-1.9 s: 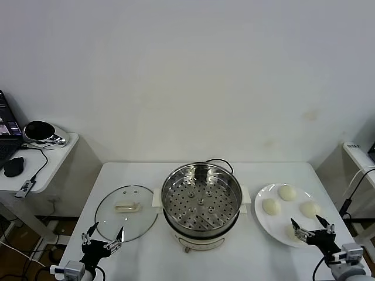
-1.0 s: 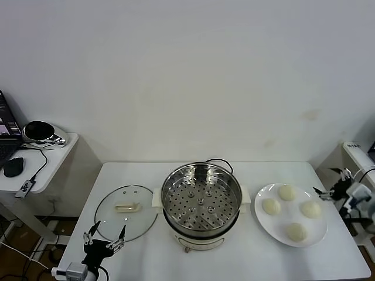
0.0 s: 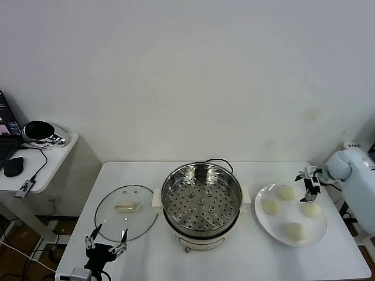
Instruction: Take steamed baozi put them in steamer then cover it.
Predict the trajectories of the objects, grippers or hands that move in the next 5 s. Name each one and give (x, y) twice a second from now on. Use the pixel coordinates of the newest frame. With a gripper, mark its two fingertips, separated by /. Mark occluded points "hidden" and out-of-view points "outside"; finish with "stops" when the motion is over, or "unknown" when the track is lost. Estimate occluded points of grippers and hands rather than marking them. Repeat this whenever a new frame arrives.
white baozi: (287, 193) (287, 193) (287, 193) (287, 193) (262, 174) (237, 156) (219, 154) (206, 163) (195, 171) (195, 176) (196, 180)
robot's left gripper: (103, 222)/(128, 227) (104, 223)/(129, 228) (105, 224)/(130, 229) (107, 224)/(132, 229) (108, 225)/(133, 229) (100, 227)/(125, 231) (98, 230)/(124, 233) (97, 232)/(123, 235) (96, 233)/(122, 235) stops
robot's right gripper: (294, 181)/(297, 200) (288, 182)/(291, 200) (288, 184)/(291, 200) (292, 184)/(294, 197) (278, 159)/(280, 173) (228, 141)/(235, 155) (197, 146)/(211, 155) (189, 160)/(205, 164) (187, 173)/(203, 175) (187, 177)/(203, 180) (183, 174)/(205, 179)

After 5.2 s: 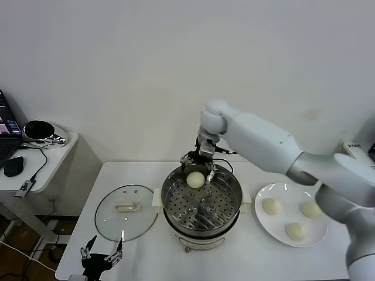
white baozi: (271, 206) (271, 206) (271, 206) (271, 206) (271, 206) (271, 206) (271, 206) (272, 206) (272, 199) (261, 177) (221, 171)
robot's left gripper: (98, 234)/(123, 236) (102, 231)/(128, 235) (100, 231)/(125, 235) (99, 233)/(124, 236) (100, 233)/(125, 236) (101, 233)/(126, 236) (103, 234)/(128, 237) (104, 234)/(128, 237) (104, 232)/(128, 234) (101, 223)/(126, 226) (96, 219)/(122, 221)
robot's right gripper: (186, 164)/(207, 174) (228, 149)/(241, 169) (262, 170)/(268, 191) (266, 182)/(270, 202) (270, 188)/(273, 207) (271, 193)/(274, 213) (271, 195)/(274, 214) (272, 200)/(273, 214) (277, 191)/(278, 205) (252, 162)/(254, 177) (213, 166)/(215, 181)

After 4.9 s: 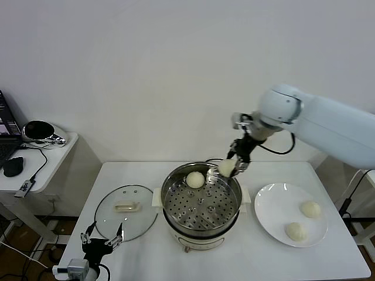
white baozi: (227, 168) (196, 182) (184, 197) (179, 200) stops
robot's left gripper: (97, 219)/(123, 221) (97, 218)/(123, 219) (98, 217)/(125, 218) (101, 216)/(127, 218) (102, 217)/(128, 219) (102, 223)/(129, 225) (102, 234)/(129, 237) (103, 238)/(130, 240) (104, 240)/(130, 242) stops
robot's right gripper: (220, 164)/(222, 179) (194, 182)/(196, 196) (182, 194)/(184, 208) (178, 189)/(182, 209) (200, 173)/(206, 194) (258, 177)/(264, 199) (284, 197)/(293, 218) (295, 210)/(303, 232) (297, 221)/(306, 243) (295, 220)/(303, 242) (294, 221)/(300, 242)

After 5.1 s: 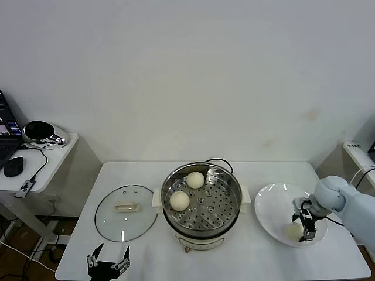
white baozi: (296, 232) (299, 225) (275, 186) (223, 172) (206, 184) (202, 202) (200, 213) (197, 216) stops
robot's left gripper: (105, 242)/(130, 244) (106, 240)/(132, 242) (104, 234)/(130, 236) (100, 231)/(127, 232) (98, 226)/(126, 227) (98, 224)/(126, 224) (99, 223)/(127, 223) (100, 223)/(127, 223) (100, 223)/(127, 223) (104, 225)/(131, 227) (105, 229)/(132, 231)
robot's right gripper: (294, 222)/(300, 241) (297, 218)/(301, 230) (267, 178)/(271, 190) (215, 168)/(226, 179) (198, 185)/(212, 188) (195, 205)/(209, 204) (193, 215)/(207, 213) (186, 213)/(209, 211) (207, 171)/(230, 183) (262, 160)/(272, 182) (294, 177)/(301, 197)

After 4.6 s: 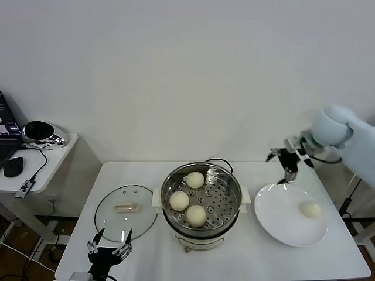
white baozi: (311, 209) (311, 209) (311, 209) (311, 209) (311, 209) (311, 209) (302, 200) (288, 184) (255, 174) (227, 178) (220, 188)
robot's left gripper: (105, 226)/(132, 228) (106, 230)/(132, 231) (107, 231)/(134, 232) (107, 231)/(133, 233) (108, 232)/(134, 234) (107, 231)/(133, 233) (108, 230)/(134, 231) (104, 223)/(130, 224) (97, 215)/(125, 216) (96, 211)/(124, 213) (97, 211)/(124, 212)
robot's right gripper: (270, 163)/(279, 185) (298, 180)/(305, 201) (310, 193)/(317, 214) (310, 197)/(316, 217) (308, 197)/(314, 216) (309, 200)/(314, 218) (311, 200)/(315, 214) (298, 183)/(301, 196) (248, 163)/(252, 177) (223, 172)/(227, 186) (218, 183)/(223, 197)

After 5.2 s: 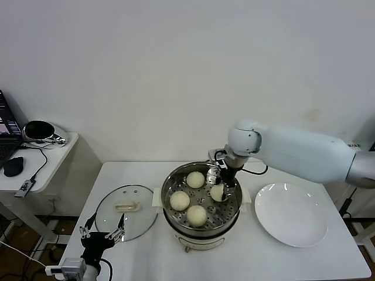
robot's left gripper: (97, 211)/(125, 212) (98, 211)/(125, 212) (103, 208)/(129, 208) (102, 210)/(128, 210) (99, 203)/(125, 206) (107, 195)/(126, 207) (118, 194)/(127, 209) (123, 195)/(128, 209) (121, 191)/(125, 205) (121, 186)/(125, 200) (120, 184)/(124, 197)
robot's right gripper: (218, 186)/(223, 200) (219, 176)/(226, 197) (237, 149)/(235, 172) (260, 133)/(245, 153) (301, 163)/(279, 169) (320, 193)/(297, 193) (323, 202)/(300, 199) (324, 205)/(300, 202) (325, 208)/(301, 204) stops

